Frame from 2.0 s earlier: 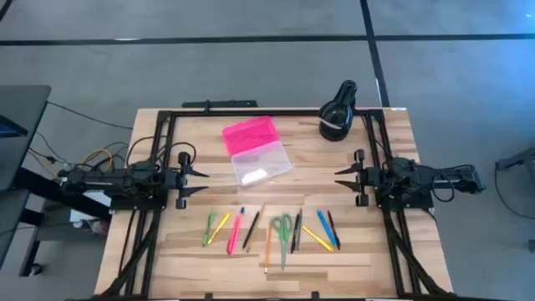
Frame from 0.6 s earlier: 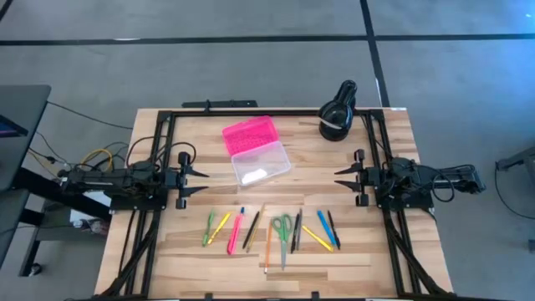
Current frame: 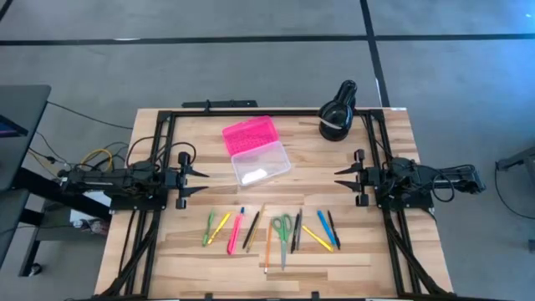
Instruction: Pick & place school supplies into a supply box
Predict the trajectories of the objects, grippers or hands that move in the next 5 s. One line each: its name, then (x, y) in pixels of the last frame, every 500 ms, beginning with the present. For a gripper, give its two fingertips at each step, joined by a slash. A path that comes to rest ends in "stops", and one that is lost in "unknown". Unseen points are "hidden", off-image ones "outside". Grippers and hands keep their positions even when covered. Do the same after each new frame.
robot's left gripper: (209, 177)/(209, 186) (208, 175)/(207, 184) (209, 175)/(208, 184) (201, 167)/(201, 177) (189, 164)/(190, 174) (212, 174)/(210, 184) (230, 186)/(229, 195) (217, 201)/(221, 208) (207, 218)/(213, 223) stops
robot's right gripper: (335, 181)/(334, 174) (335, 181)/(334, 174) (336, 180)/(335, 174) (347, 169)/(346, 162) (340, 164)/(339, 157) (313, 165)/(313, 158) (301, 170)/(301, 163) (296, 177)/(296, 170) stops

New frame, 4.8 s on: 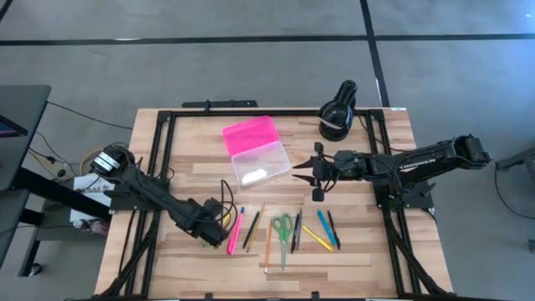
green pen: (207, 228) (207, 228) (206, 228) (206, 224) hidden hidden hidden hidden hidden (257, 161) (257, 161)
robot's left gripper: (207, 220)/(213, 226) (205, 223)/(211, 228) (204, 224)/(206, 227) (207, 220)/(207, 222) (211, 210)/(211, 211) (212, 198)/(212, 199) (239, 170)/(240, 171) (254, 153)/(254, 154) (256, 150)/(257, 154) (261, 152)/(263, 162) (251, 172)/(252, 183)
robot's right gripper: (292, 175)/(293, 168) (292, 175)/(293, 169) (292, 175)/(293, 169) (293, 175)/(293, 169) (293, 176)/(293, 169) (293, 176)/(293, 169) (293, 176)/(293, 169) (294, 177)/(294, 170) (294, 175)/(295, 169) (297, 182)/(297, 176) (313, 198)/(315, 193)

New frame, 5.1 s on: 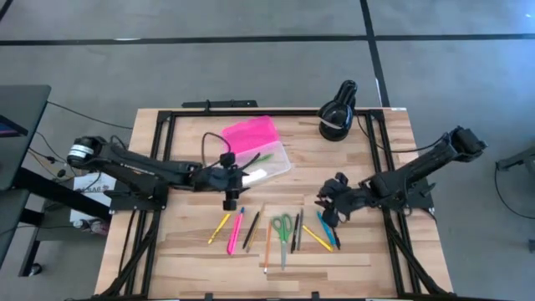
black pen: (334, 230) (334, 230) (334, 230) (334, 230) (330, 216) (326, 202) (318, 188) (292, 176) (268, 167) (265, 170) (266, 171)
robot's left gripper: (250, 175)/(251, 186) (245, 183)/(246, 195) (245, 183)/(246, 195) (245, 183)/(246, 195) (244, 183)/(245, 194) (243, 183)/(244, 194) (241, 178)/(242, 189) (230, 166)/(234, 176) (223, 169)/(228, 178) (221, 170)/(226, 180) (228, 192)/(230, 202)
robot's right gripper: (315, 203)/(317, 198) (329, 217)/(331, 214) (331, 225)/(333, 222) (334, 228)/(336, 225) (340, 218)/(341, 218) (333, 200)/(333, 199) (313, 184)/(314, 184) (282, 165)/(282, 164) (264, 157)/(264, 156) (262, 158)/(262, 151) (275, 167)/(275, 157)

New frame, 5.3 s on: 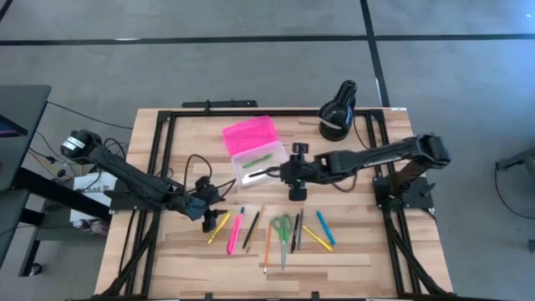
yellow pen: (219, 227) (219, 227) (219, 227) (219, 226) (218, 224) (218, 223) (219, 222) (218, 218) (216, 213) (215, 211) hidden
robot's left gripper: (226, 201)/(228, 211) (219, 210)/(222, 220) (218, 222)/(221, 231) (213, 219)/(216, 228) (211, 218)/(214, 227) (214, 217)/(215, 227) (215, 218)/(216, 223) (213, 212)/(214, 215) (213, 206)/(214, 208) (211, 203)/(212, 204) (211, 201)/(211, 202)
robot's right gripper: (285, 174)/(286, 164) (305, 176)/(308, 167) (310, 185)/(314, 175) stops

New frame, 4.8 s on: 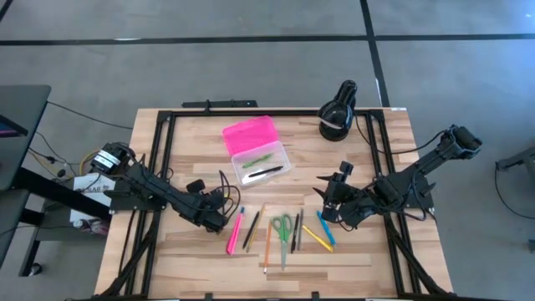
yellow pen: hidden hidden (241, 174) (253, 161) (256, 159) (260, 162) stops
robot's left gripper: (211, 202)/(211, 202) (210, 194)/(211, 195) (233, 174)/(233, 175) (253, 157)/(253, 158) (252, 149)/(252, 152) (252, 154)/(253, 161) (257, 178)/(256, 186) (255, 182)/(255, 189) (246, 180)/(247, 187) (246, 185)/(247, 193) (246, 185)/(247, 192)
robot's right gripper: (314, 187)/(317, 178) (314, 186)/(317, 177) (314, 187)/(318, 177) (314, 187)/(318, 177) (315, 189)/(318, 180) (314, 193)/(318, 184) (316, 205)/(320, 197) (318, 217)/(323, 210) (321, 224)/(326, 218) (325, 230)/(330, 223) (332, 229)/(334, 226)

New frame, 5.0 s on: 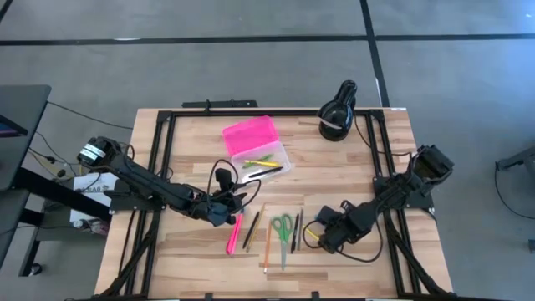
blue marker: hidden hidden (309, 200) (293, 180) (273, 156) (271, 154) (268, 156) (268, 159) (267, 162) stops
robot's left gripper: (246, 185)/(247, 192) (246, 185)/(247, 192) (239, 171)/(242, 178) (235, 176)/(237, 183) (224, 179)/(226, 185) (223, 179)/(226, 185) (223, 179)/(226, 185) (223, 180)/(226, 186) (234, 204)/(235, 212) (237, 227)/(237, 235) (234, 231)/(234, 239)
robot's right gripper: (332, 229)/(334, 226) (330, 228)/(330, 225) (316, 210)/(316, 208) (291, 179)/(291, 177) (272, 157)/(273, 155) (270, 156)/(270, 153) (266, 157)/(267, 154) (266, 158)/(268, 150) (276, 173)/(276, 165) (282, 185)/(281, 178) (283, 184)/(283, 177)

